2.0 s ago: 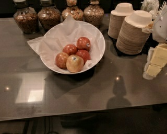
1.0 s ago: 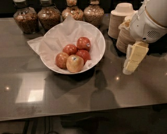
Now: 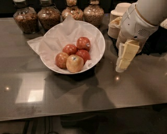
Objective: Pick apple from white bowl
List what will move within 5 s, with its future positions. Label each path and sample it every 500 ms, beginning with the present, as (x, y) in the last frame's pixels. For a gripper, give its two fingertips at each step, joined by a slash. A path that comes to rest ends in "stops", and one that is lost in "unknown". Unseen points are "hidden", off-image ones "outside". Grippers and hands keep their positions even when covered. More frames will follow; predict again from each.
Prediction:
robot gripper: (109, 25)/(119, 70) (106, 23)/(115, 69) (97, 26)/(105, 64) (89, 29)/(99, 65) (86, 27)/(99, 66) (85, 28)/(98, 67) (80, 35)/(90, 65) (78, 35)/(88, 64) (76, 38)/(84, 62) (74, 42)/(82, 62) (72, 46)/(82, 65)

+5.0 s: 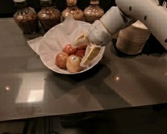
yellow apple with sticker: (75, 64) (75, 64) (75, 64) (75, 64) (75, 64) (75, 64) (75, 64) (76, 63) (77, 62) (78, 60) (78, 58)
dark red apple: (83, 57) (83, 57) (83, 57) (83, 57) (83, 57) (83, 57) (83, 57) (83, 57) (83, 57) (83, 57) (81, 60)
robot gripper: (72, 46)/(82, 65) (68, 49)/(79, 67) (65, 51)/(78, 69) (66, 53)/(79, 69) (70, 55)/(82, 69) (70, 56)/(82, 69) (70, 56)/(82, 69) (71, 54)/(82, 68) (72, 53)/(82, 68) (73, 51)/(83, 67) (74, 48)/(84, 64)

